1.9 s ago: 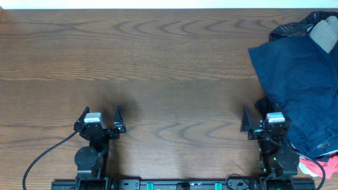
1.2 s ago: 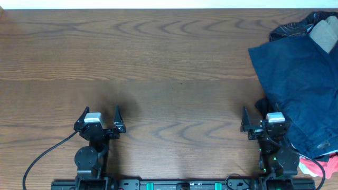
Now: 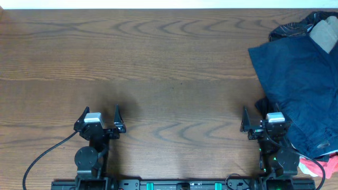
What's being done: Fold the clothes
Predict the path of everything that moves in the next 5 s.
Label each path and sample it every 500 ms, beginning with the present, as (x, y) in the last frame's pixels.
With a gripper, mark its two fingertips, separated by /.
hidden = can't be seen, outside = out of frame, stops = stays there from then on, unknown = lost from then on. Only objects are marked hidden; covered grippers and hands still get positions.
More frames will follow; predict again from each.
navy blue shorts: (304, 90) (304, 90) (304, 90) (304, 90) (304, 90) (304, 90) (304, 90) (301, 89) (295, 87) (289, 84) (249, 81)
robot's left gripper: (89, 108)/(117, 106) (89, 108)/(117, 106) (89, 108)/(117, 106) (93, 111)/(120, 109) (93, 101)/(121, 99) (100, 97)/(127, 95) stops
robot's right gripper: (245, 107)/(275, 104) (245, 107)/(275, 104) (245, 107)/(275, 104) (243, 108)/(271, 107) (245, 86)/(274, 85) (249, 62)/(276, 60) (251, 70)/(270, 69) (264, 72)/(269, 72) (273, 74)/(273, 74) (236, 40)/(236, 40) (180, 56)/(205, 50)

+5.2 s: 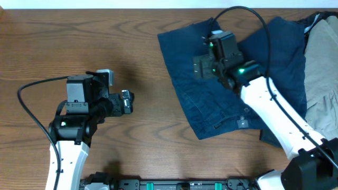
navy blue shorts: (233, 80) (233, 80) (233, 80) (223, 81) (199, 84) (145, 87) (145, 87) (145, 87) (145, 87) (149, 84) (161, 79)
robot's left gripper: (109, 96)/(134, 96) (137, 106)/(158, 100) (177, 122)/(197, 116) (204, 127)/(204, 127) (137, 103)/(138, 103) (84, 96)/(101, 77) (116, 132)/(136, 114) (129, 150)/(149, 134) (130, 155)/(149, 138) (131, 149)/(149, 133) (134, 127)/(146, 114)
robot's right gripper: (198, 64)/(224, 60) (241, 77)/(269, 77) (250, 81)/(279, 83) (250, 82)/(280, 84) (250, 82)/(279, 84) (242, 82)/(269, 85) (237, 83)/(263, 86) (234, 88)/(255, 92) (222, 99)/(238, 104) (222, 98)/(222, 98) (248, 109)/(248, 109)

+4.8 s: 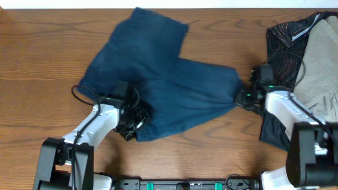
navy blue shorts: (156, 80) (165, 78) (164, 81) (163, 81) (163, 82) (163, 83) (163, 84) stops
robot's left gripper: (136, 134)/(149, 121) (128, 134)/(143, 117) (124, 144)/(142, 126) (128, 150)/(143, 129) (131, 139)/(135, 130) (131, 141)/(131, 140) (131, 141)/(131, 140) (131, 141)/(131, 140) (128, 145)/(129, 145) (128, 137)/(128, 137) (128, 138)/(128, 137)
robot's right gripper: (239, 102)/(239, 102) (246, 110)/(247, 110) (244, 109)/(247, 110) (244, 109)/(247, 110) (244, 109)/(247, 110) (242, 111)/(249, 115) (238, 118)/(247, 123) (238, 120)/(241, 122) (244, 125)/(244, 125) (243, 122)/(254, 130) (235, 131)/(246, 142)

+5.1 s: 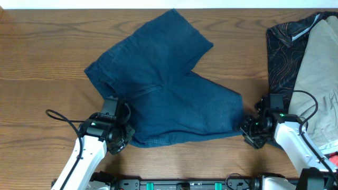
navy blue shorts: (163, 86) (163, 86) (168, 78) (180, 79) (183, 78) (172, 75) (161, 71) (158, 71) (160, 74) (174, 80) (181, 82)
robot's left gripper: (128, 138)/(128, 137) (128, 138)/(128, 137) (137, 127)/(137, 126) (134, 123)/(134, 123) (116, 91)/(117, 91) (103, 76)/(103, 75) (93, 82)/(105, 64) (85, 97)/(96, 76) (87, 103)/(101, 84) (96, 122)/(113, 104) (100, 93)/(118, 80)
robot's right gripper: (234, 128)/(245, 139) (238, 130)/(238, 130) (264, 105)/(264, 105) (282, 88)/(282, 88) (252, 57)/(252, 57) (225, 32)/(225, 32) (197, 37)/(217, 38) (199, 60)/(216, 62) (214, 81)/(217, 82) (237, 98)/(238, 98) (239, 77)/(262, 80)

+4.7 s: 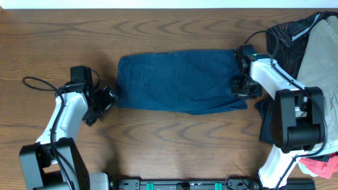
navy blue shorts: (181, 82) (181, 82) (179, 84) (175, 88) (168, 93) (161, 97) (157, 101) (158, 101) (173, 102) (176, 103) (180, 105)
robot's left gripper: (96, 115)/(115, 99) (107, 88)/(124, 76) (130, 91)/(137, 86) (129, 99)/(129, 99) (118, 94)/(118, 94) (115, 89)/(116, 88) (114, 89)/(115, 89) (124, 89)/(125, 89) (165, 88)/(166, 88) (168, 94)/(184, 91) (136, 88)/(155, 80)
robot's right gripper: (241, 96)/(249, 97) (238, 71)/(261, 75) (234, 72)/(256, 75) (237, 76)/(238, 76) (186, 100)/(186, 100) (145, 126)/(145, 125) (170, 104)/(175, 103) (200, 104)/(205, 103) (200, 109)/(204, 107) (211, 108)/(227, 107) (209, 83)/(221, 82)

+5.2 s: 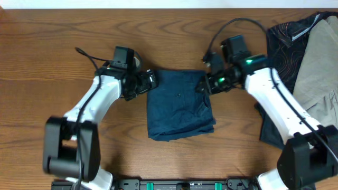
navy blue shorts: (180, 105) (160, 96) (141, 88) (114, 81) (67, 78) (71, 77) stops
robot's left gripper: (140, 92)/(159, 83) (146, 97)/(164, 88) (157, 92)/(158, 92) (70, 80)/(72, 77) (59, 94)/(65, 72) (69, 101)/(86, 81) (93, 94)/(115, 82) (113, 115)/(139, 115) (89, 119)/(121, 119) (81, 126)/(113, 126) (81, 126)/(113, 126)
robot's right gripper: (195, 91)/(203, 88) (198, 121)/(208, 119) (201, 119)/(215, 116) (220, 96)/(238, 95) (220, 93)/(240, 93) (222, 91)/(241, 92) (222, 85)/(242, 88) (242, 98)/(263, 104) (251, 98)/(280, 99) (252, 120)/(282, 121) (250, 128)/(280, 129)

